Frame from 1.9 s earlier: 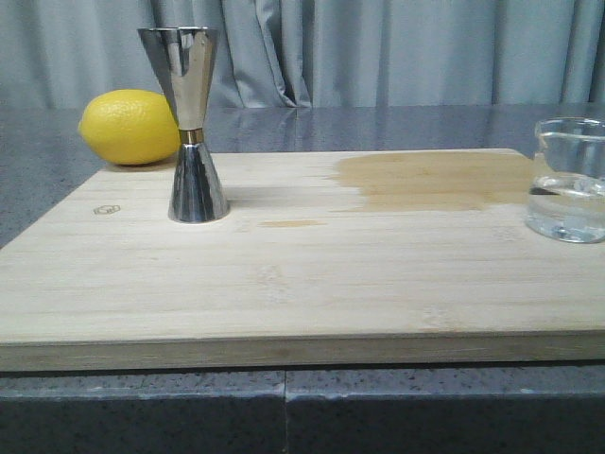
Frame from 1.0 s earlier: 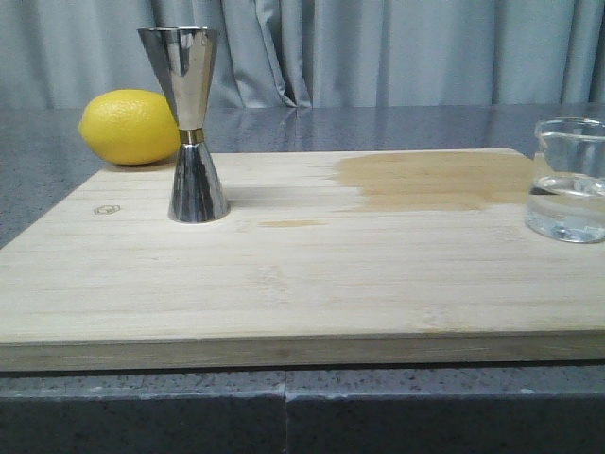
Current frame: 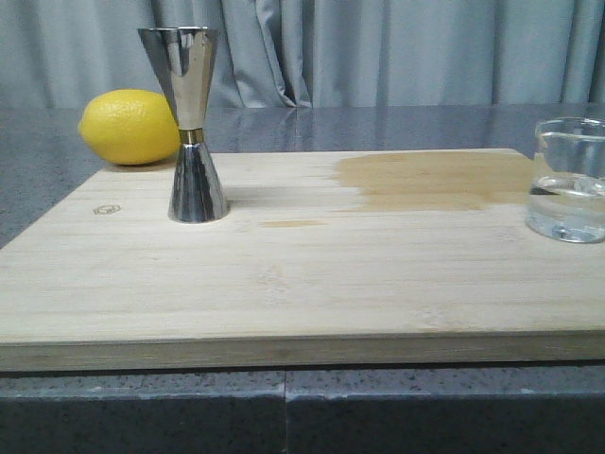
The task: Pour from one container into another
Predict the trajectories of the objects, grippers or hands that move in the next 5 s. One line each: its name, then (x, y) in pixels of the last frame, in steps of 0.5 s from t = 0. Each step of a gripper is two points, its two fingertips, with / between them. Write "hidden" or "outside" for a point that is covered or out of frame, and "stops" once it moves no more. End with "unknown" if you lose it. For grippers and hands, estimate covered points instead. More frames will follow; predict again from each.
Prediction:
robot's left gripper: outside outside outside outside outside outside outside/(21, 44) outside/(46, 101) outside/(18, 175) outside/(17, 41) (3, 87)/(42, 89)

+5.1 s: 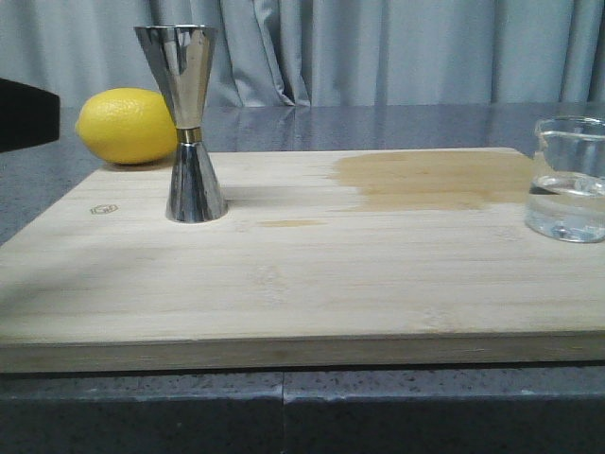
robot's left gripper: (6, 93)/(45, 98) (17, 130)/(52, 147) (15, 43)/(44, 12) (48, 129)/(77, 129) (82, 142)/(100, 136) (125, 130)/(137, 130) (154, 136)/(166, 139) (173, 144)/(183, 147) (192, 131)/(200, 134) (207, 147)/(214, 149) (209, 161)/(216, 163)

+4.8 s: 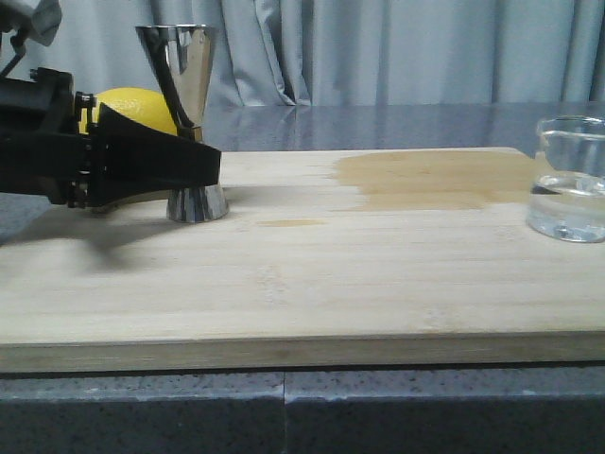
steel double-cone jigger: (187, 123) (187, 123) (188, 121) (188, 120) (188, 116) (203, 109) (222, 100) (232, 86) (233, 76) stops
robot's left gripper: (209, 161)/(216, 163) (209, 161)/(216, 163) (212, 150)/(218, 152) (213, 149)/(218, 150) (214, 145)/(218, 146) (217, 137)/(221, 137) (256, 128)/(259, 127) (260, 102)/(262, 101) stops

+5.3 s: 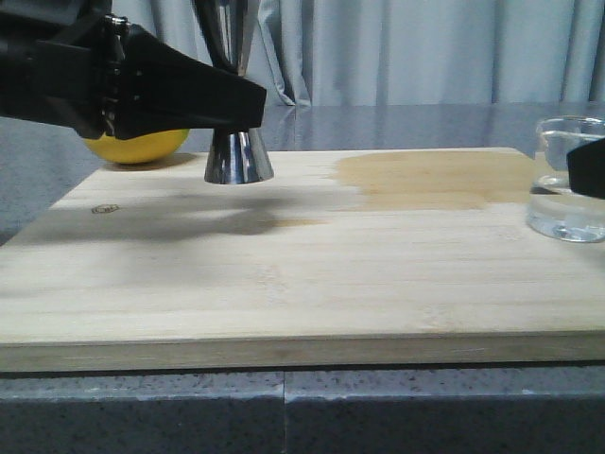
small clear glass beaker: (570, 180) (570, 180) (570, 180) (570, 180) (570, 180) (570, 180) (571, 180) (572, 179) (561, 161) (531, 120) (502, 85)
robot's right gripper: (586, 158)/outside (545, 171)/outside (530, 170)/(603, 152) (545, 188)/outside (510, 191)/(573, 177) (507, 168)/(570, 155) (517, 181)/(570, 169) (519, 180)/(568, 170) (522, 176)/(567, 166) (512, 148)/(558, 140) (439, 70)/(481, 60)

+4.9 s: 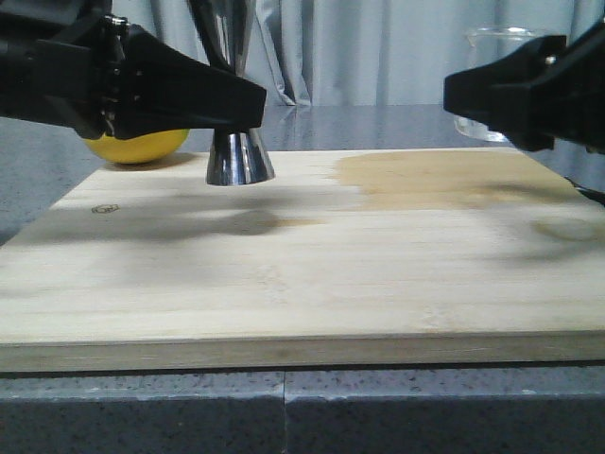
steel double-cone jigger: (232, 78) (231, 85) (230, 92) (235, 93) (241, 95) (242, 96) (242, 96) (242, 96) (245, 96) (251, 97) (255, 99)
robot's left gripper: (260, 104)/(262, 103) (260, 110)/(261, 110) (259, 117)/(259, 118) (257, 128)/(257, 129) (272, 123)/(272, 125) (272, 123)/(272, 124) (272, 123)/(272, 124) (272, 123)/(272, 124) (272, 122)/(272, 123) (289, 127)/(288, 128) (289, 127)/(288, 128)
robot's right gripper: (452, 84)/(495, 75) (404, 5)/outside outside outside outside outside outside outside outside outside outside

